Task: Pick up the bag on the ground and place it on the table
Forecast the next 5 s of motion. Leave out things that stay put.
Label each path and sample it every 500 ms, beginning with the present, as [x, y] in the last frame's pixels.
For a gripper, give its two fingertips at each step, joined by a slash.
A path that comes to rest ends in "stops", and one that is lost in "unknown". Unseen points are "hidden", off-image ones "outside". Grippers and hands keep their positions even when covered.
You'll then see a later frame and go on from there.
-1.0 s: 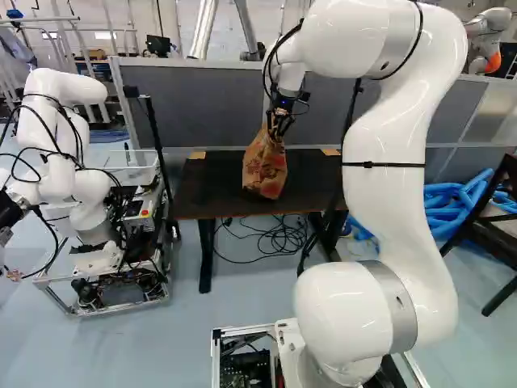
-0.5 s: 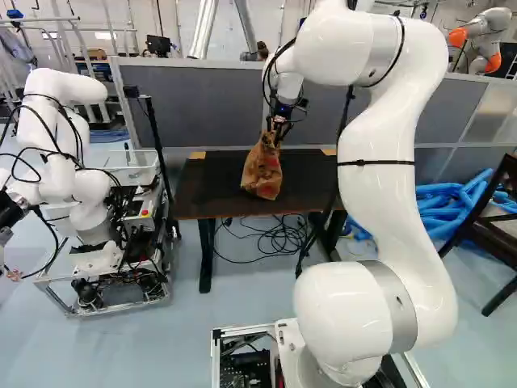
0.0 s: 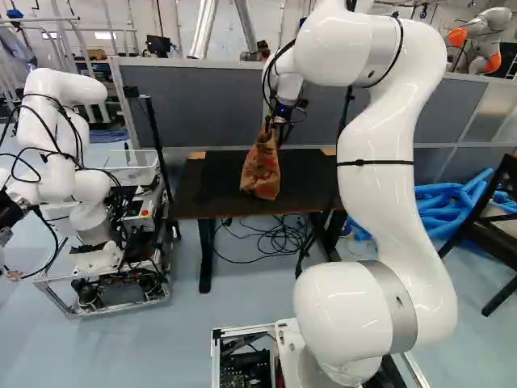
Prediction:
brown paper bag: [260, 165] [259, 163] [258, 162] [258, 161] [258, 159] [257, 158] [257, 158] [256, 156] [256, 152] [255, 148] [255, 144]
robot's right gripper: [269, 150]/[274, 152] [261, 145]/[284, 153] [259, 140]/[287, 149] [260, 132]/[288, 142] [260, 124]/[289, 134] [261, 115]/[290, 126] stops

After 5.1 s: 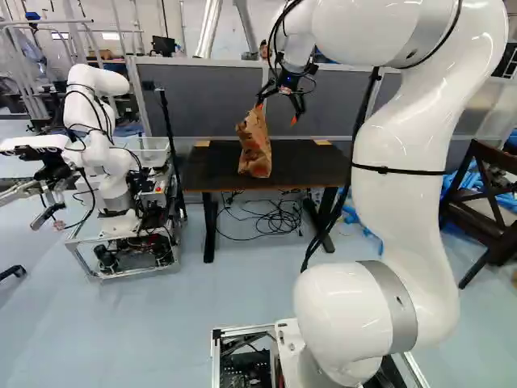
robot's right gripper: [261, 113]/[290, 125] [261, 113]/[290, 125] [261, 114]/[290, 125] [261, 115]/[290, 126] [262, 119]/[291, 130] [263, 125]/[292, 135] [264, 134]/[294, 142] [265, 145]/[296, 150] [266, 155]/[298, 158] [267, 164]/[300, 165] [267, 170]/[302, 170]

